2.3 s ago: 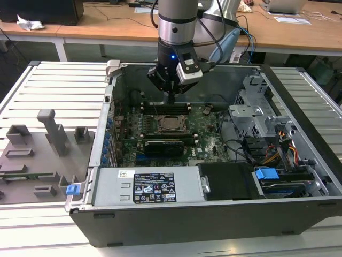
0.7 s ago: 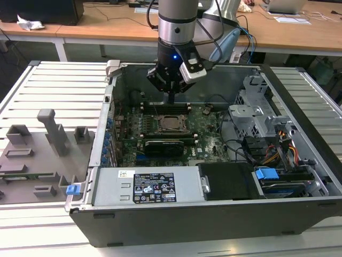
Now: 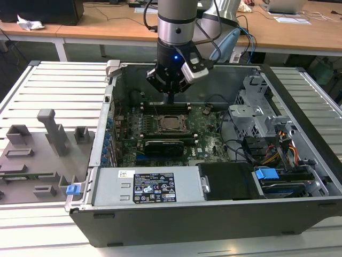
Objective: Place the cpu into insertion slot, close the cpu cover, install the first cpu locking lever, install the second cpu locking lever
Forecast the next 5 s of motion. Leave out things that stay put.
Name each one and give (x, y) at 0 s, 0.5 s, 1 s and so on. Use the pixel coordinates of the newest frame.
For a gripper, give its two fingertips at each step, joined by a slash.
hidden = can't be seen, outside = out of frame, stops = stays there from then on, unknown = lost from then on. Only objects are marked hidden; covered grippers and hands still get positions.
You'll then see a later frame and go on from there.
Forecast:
first metal CPU locking lever: (155, 109) (155, 109) (155, 109) (155, 109) (155, 109) (155, 109) (155, 109) (156, 109) (159, 109) (162, 110) (165, 110)
gripper: (170, 104)/(170, 104) (170, 104)/(170, 104) (166, 104)/(165, 104) (160, 104)/(160, 104) (153, 105)/(153, 105) (148, 104)/(148, 104) (148, 102)/(148, 102) (150, 102)/(149, 102) (157, 102)/(156, 102) (161, 104)/(161, 104) (165, 105)/(165, 105)

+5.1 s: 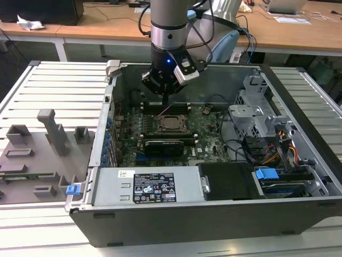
gripper: (165, 105)/(165, 105) (166, 104)/(165, 104) (166, 105)/(166, 105) (168, 106)/(168, 106) (169, 106)/(169, 106) (171, 107)/(171, 107) (174, 108)/(173, 108) (175, 109)/(175, 109) (175, 110)/(175, 110) stops

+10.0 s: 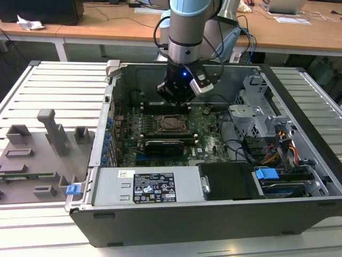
gripper: (177, 112)/(177, 112) (177, 112)/(177, 112) (177, 113)/(177, 113) (178, 111)/(177, 111) (178, 110)/(178, 110) (178, 112)/(178, 112) (179, 114)/(178, 114) (179, 116)/(179, 116) (179, 116)/(179, 116) (179, 117)/(179, 117) (180, 121)/(180, 121)

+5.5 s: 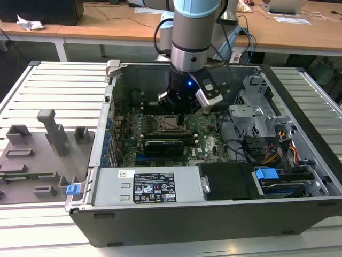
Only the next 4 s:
gripper: (180, 124)/(180, 124) (181, 126)/(180, 126) (179, 127)/(179, 127) (172, 127)/(172, 127) (167, 127)/(166, 127) (166, 127)/(166, 127) (165, 129)/(165, 129) (162, 130)/(162, 130) (160, 131)/(160, 131)

